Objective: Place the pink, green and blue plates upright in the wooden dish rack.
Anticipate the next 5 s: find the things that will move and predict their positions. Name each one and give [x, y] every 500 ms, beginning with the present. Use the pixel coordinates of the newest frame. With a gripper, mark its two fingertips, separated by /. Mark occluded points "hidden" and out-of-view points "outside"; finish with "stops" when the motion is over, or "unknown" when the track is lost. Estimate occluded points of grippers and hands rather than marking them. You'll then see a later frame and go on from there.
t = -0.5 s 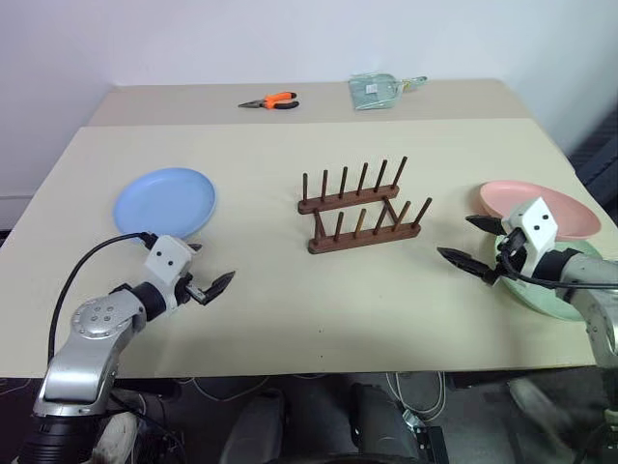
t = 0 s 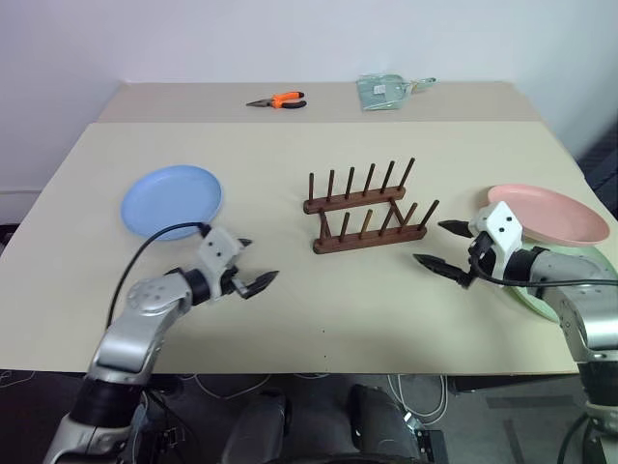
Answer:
wooden dish rack: [367, 211] [369, 221] [371, 231] [369, 235] [365, 230] [363, 205] [362, 204] [364, 204] [369, 205] [369, 205] [362, 204]
pink plate: [548, 215] [550, 217] [552, 218] [549, 218] [544, 216] [543, 214] [541, 208] [515, 179] [460, 131] [430, 166] [421, 171]
left gripper: [280, 271]/[253, 241] [306, 274]/[288, 250] [331, 276]/[323, 260] [323, 289]/[317, 277] [325, 276]/[321, 269] [324, 250]/[320, 247] [346, 266]/[341, 259] [339, 266]/[334, 258] [334, 262]/[329, 254] [334, 263]/[329, 255] [336, 269]/[331, 261]
right gripper: [412, 254]/[437, 223] [405, 282]/[430, 249] [398, 310]/[422, 275] [406, 296]/[417, 281] [406, 271]/[411, 265] [431, 245]/[441, 233] [517, 226]/[522, 220] [501, 195]/[504, 190] [454, 136]/[458, 134] [431, 148]/[439, 147] [499, 261]/[531, 242]

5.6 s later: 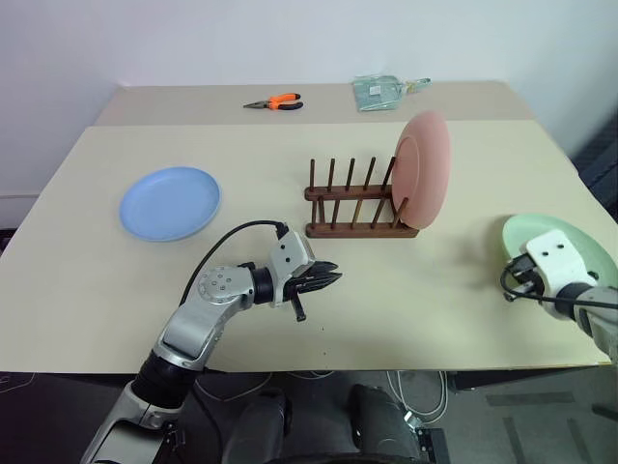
wooden dish rack: [362, 204] [361, 202] [363, 203] [363, 203] [361, 203] [363, 203] [358, 203] [358, 203] [356, 203] stops
pink plate: [421, 171] [420, 170] [422, 170] [421, 170] [420, 170] [423, 170] [418, 170] [418, 170] [415, 170] [406, 168] [410, 169]
green plate: [562, 263] [483, 185] [380, 137] [378, 162] [376, 170] [377, 170] [371, 170] [371, 170] [368, 169] stops
blue plate: [169, 204] [169, 204] [171, 202] [170, 202] [168, 203] [185, 193] [271, 110] [286, 102] [300, 66] [315, 132] [316, 159]
left gripper: [343, 275]/[339, 266] [329, 269]/[324, 261] [313, 264]/[308, 256] [259, 248]/[254, 244] [122, 210]/[118, 215] [141, 214]/[138, 218] [209, 113]/[210, 117] [217, 120]/[207, 121] [235, 214]/[205, 203] [285, 260]/[263, 242] [276, 261]/[254, 243]
right gripper: [512, 264]/[517, 258] [457, 176]/[462, 172] [385, 104]/[390, 102] [362, 130]/[376, 111] [320, 160]/[355, 100] [294, 239]/[314, 180] [283, 212]/[284, 166] [286, 161]/[286, 153] [288, 62]/[304, 61] [308, 102]/[314, 102] [356, 127]/[370, 115]

